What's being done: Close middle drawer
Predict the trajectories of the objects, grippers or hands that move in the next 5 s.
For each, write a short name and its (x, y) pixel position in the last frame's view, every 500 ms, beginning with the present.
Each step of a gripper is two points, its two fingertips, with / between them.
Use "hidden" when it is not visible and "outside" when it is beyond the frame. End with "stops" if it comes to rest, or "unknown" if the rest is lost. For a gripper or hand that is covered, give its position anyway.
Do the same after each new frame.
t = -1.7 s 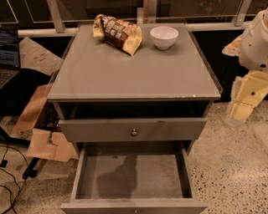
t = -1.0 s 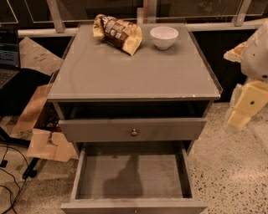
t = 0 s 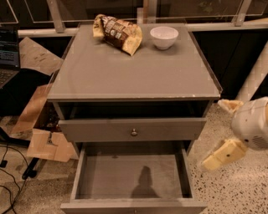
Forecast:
robot gripper: (202, 168)/(219, 102) (196, 166)/(209, 116) (190, 165)/(200, 130) (186, 162)/(194, 140) (188, 156)/(192, 145) (190, 154)/(191, 151) (190, 163)/(191, 160) (188, 173)/(189, 170) (185, 183)/(186, 181) (185, 193)/(185, 190) (186, 199)/(186, 196)

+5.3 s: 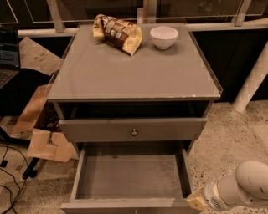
gray wooden drawer with knob: (134, 181) (134, 181) (134, 181) (134, 180) (134, 180) (134, 180) (134, 179) (134, 178) (134, 177) (134, 176) (134, 175)
robot gripper: (187, 201)/(187, 199) (185, 205)/(185, 203) (181, 212)/(181, 209) (178, 212)/(179, 212) (177, 212)/(178, 212) (177, 212)/(178, 212) (177, 212)/(178, 212) (177, 212)/(177, 211) (177, 212)/(177, 210) (177, 211)/(177, 209) (177, 209)/(177, 206)

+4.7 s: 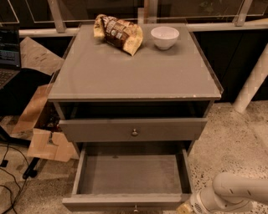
gray wooden drawer with knob: (134, 176) (134, 174) (134, 169) (133, 164) (133, 159) (133, 153) (133, 147) (133, 145) stops
robot gripper: (177, 211)/(177, 209) (177, 208)/(177, 205) (177, 203)/(178, 200) (176, 198)/(177, 196) (174, 188)/(174, 186) (171, 176)/(171, 174) (169, 167)/(170, 165) (167, 161)/(168, 159) (166, 160)/(167, 158) (166, 166)/(170, 161) (163, 181)/(178, 166)

